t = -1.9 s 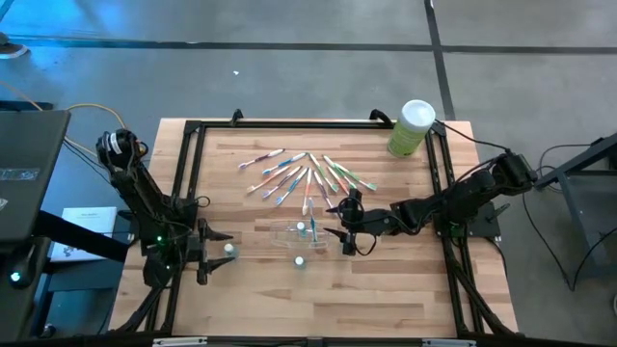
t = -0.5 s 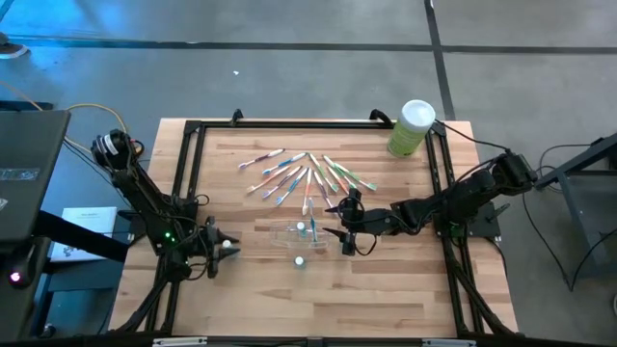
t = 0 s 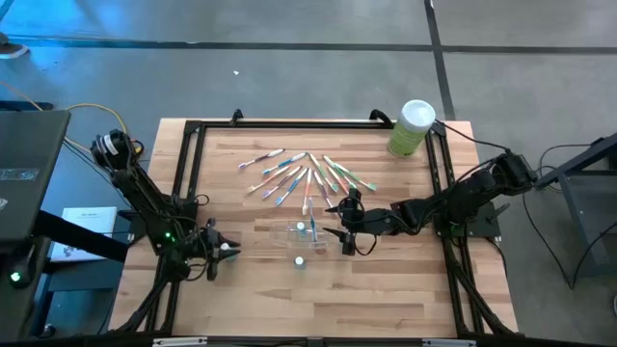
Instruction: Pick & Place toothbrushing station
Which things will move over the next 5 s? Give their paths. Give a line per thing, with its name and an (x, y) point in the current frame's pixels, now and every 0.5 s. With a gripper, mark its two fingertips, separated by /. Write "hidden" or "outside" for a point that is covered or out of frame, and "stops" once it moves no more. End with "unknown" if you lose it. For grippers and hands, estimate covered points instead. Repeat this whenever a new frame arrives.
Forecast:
small bottle with white cap: (227, 250) (248, 251) (278, 235) (293, 230) (295, 232) (297, 234) stops
robot's left gripper: (240, 247)/(240, 252) (265, 249)/(264, 254) (294, 232)/(294, 237) (307, 227)/(306, 232) (308, 231)/(308, 236) (310, 232)/(309, 237) (311, 232)/(310, 240) (315, 223)/(314, 232) (288, 207)/(289, 215) (279, 208)/(280, 217) (282, 219)/(282, 228)
robot's right gripper: (323, 227)/(325, 211) (322, 227)/(325, 211) (322, 227)/(325, 211) (323, 227)/(326, 211) (324, 227)/(326, 211) (324, 228)/(326, 212) (324, 229)/(326, 213) (324, 227)/(326, 211) (355, 212)/(362, 199) (355, 207)/(362, 197) (350, 206)/(358, 195)

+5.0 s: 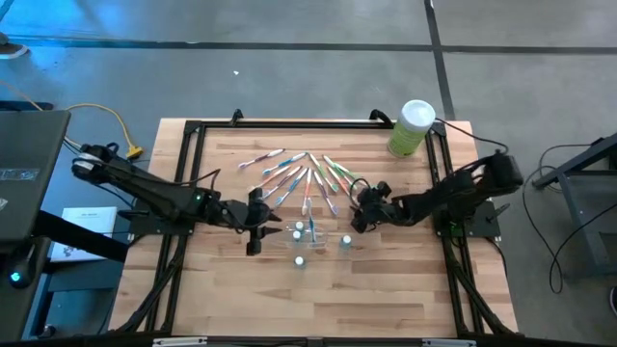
orange and white toothbrush: (338, 180) (338, 180) (338, 180) (336, 188) (330, 215) (316, 259) (294, 268) (284, 265) (283, 257) stops
robot's left gripper: (282, 220)/(282, 229) (279, 235)/(278, 244) (279, 238)/(277, 247) (280, 238)/(279, 247) (286, 238)/(285, 247) (288, 230)/(288, 234) (287, 242)/(288, 244) (292, 254)/(292, 256) (299, 251)/(299, 254) (301, 249)/(301, 251) (302, 249)/(302, 250)
robot's right gripper: (350, 206)/(358, 196) (350, 203)/(353, 199) (353, 198)/(353, 198) (352, 192)/(352, 192) (349, 218)/(349, 218) (336, 253)/(336, 253) (313, 257)/(313, 257) (303, 249)/(303, 249) (303, 244)/(303, 244) stops

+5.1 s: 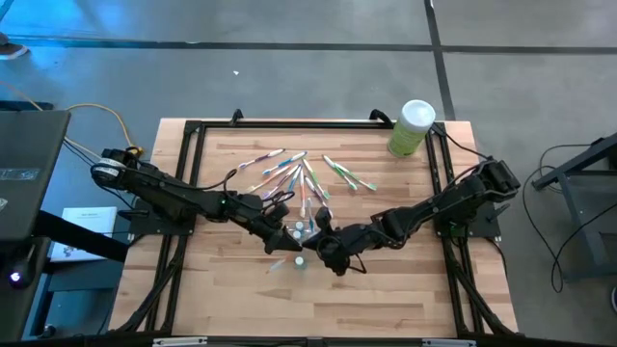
orange and white toothbrush: (286, 256) (286, 256) (284, 230) (277, 212) (282, 210) (284, 213) (286, 216) (288, 218) (291, 218) stops
robot's left gripper: (302, 249)/(302, 250) (302, 248)/(302, 249) (289, 219)/(289, 219) (277, 207)/(277, 208) (284, 204)/(285, 205) (288, 211)/(288, 212) (286, 215)/(286, 215) (287, 218)/(287, 220) (284, 215)/(285, 220) (283, 210)/(285, 220) (283, 209)/(285, 219)
robot's right gripper: (303, 244)/(303, 243) (306, 241)/(307, 229) (330, 231)/(335, 217) (342, 219)/(348, 206) (337, 219)/(344, 206) (334, 219)/(340, 205) (332, 217)/(338, 203) (330, 216)/(336, 202) (330, 214)/(336, 200) (348, 208)/(354, 194) (371, 195)/(379, 185)

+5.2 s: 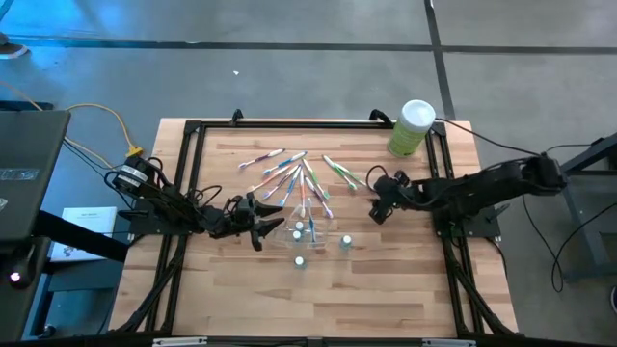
green and white toothbrush: (355, 176) (355, 176) (355, 176) (355, 176) (355, 176) (351, 174) (344, 175) (338, 176) (331, 191) (320, 226) (299, 254)
robot's left gripper: (283, 209)/(285, 219) (283, 209)/(285, 219) (283, 210)/(285, 221) (283, 213)/(284, 224) (283, 214)/(284, 225) (283, 214)/(284, 225) (283, 214)/(284, 225) (283, 214)/(284, 225) (280, 214)/(281, 224) (279, 223)/(273, 227) (280, 232)/(275, 231)
robot's right gripper: (369, 199)/(375, 190) (373, 198)/(379, 188) (373, 196)/(379, 186) (370, 193)/(377, 184) (366, 191)/(372, 183) (361, 185)/(365, 181) (362, 183)/(362, 182) (354, 183)/(355, 183) (354, 190)/(354, 190) (341, 227)/(341, 226) (317, 249)/(317, 249)

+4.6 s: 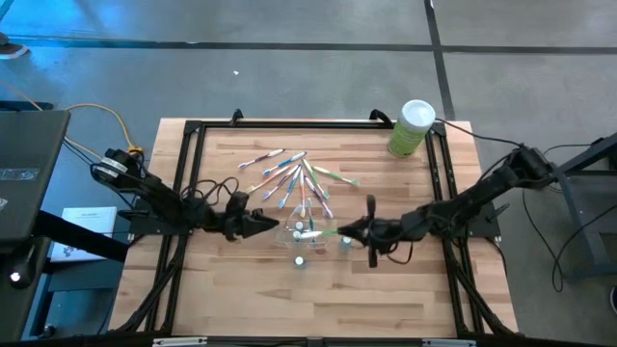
green and white toothbrush: (318, 233) (295, 257) (274, 255) (273, 244) (272, 243) (274, 243) (276, 239) (279, 227) (277, 228) stops
robot's left gripper: (279, 224)/(274, 227) (280, 236)/(275, 235) (278, 248)/(274, 247) (280, 251)/(278, 250) (283, 246)/(281, 246) (282, 247)/(282, 247) (281, 248)/(280, 248) (274, 234)/(274, 235) (274, 233)/(274, 234) (278, 231)/(278, 233) (284, 231)/(284, 232)
robot's right gripper: (338, 233)/(337, 232) (311, 253)/(311, 253) (292, 247)/(292, 247) (289, 237)/(289, 236) (291, 237)/(291, 237) (292, 239)/(290, 236) (302, 239)/(301, 230) (320, 232)/(321, 223) (298, 233)/(299, 222) (286, 234)/(286, 222) (285, 233)/(285, 227)

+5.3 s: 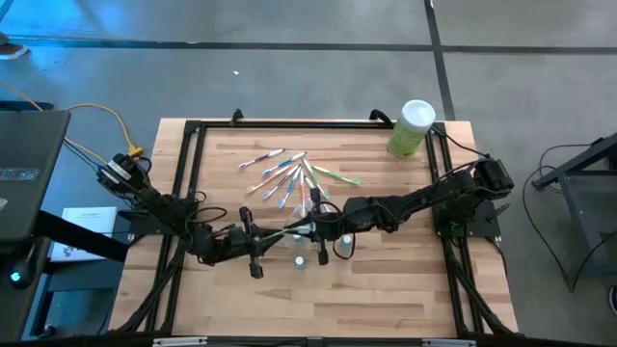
green and white toothbrush: (279, 233) (292, 236) (314, 231) stops
robot's left gripper: (283, 230)/(284, 233) (282, 234)/(284, 244) (277, 222)/(281, 231) (274, 218)/(279, 226) (272, 217)/(277, 225) (255, 187)/(261, 194) (260, 137)/(267, 142) (266, 175)/(270, 181) (260, 187)/(263, 193) (255, 184)/(258, 191) (251, 187)/(254, 192)
robot's right gripper: (285, 232)/(285, 231) (301, 241)/(301, 240) (321, 224)/(321, 224) (317, 227)/(317, 226) (316, 227)/(317, 215) (326, 228)/(327, 211) (327, 229)/(328, 211) (330, 230)/(331, 212) (331, 230)/(332, 213) (327, 229)/(328, 212) (326, 229)/(327, 212)

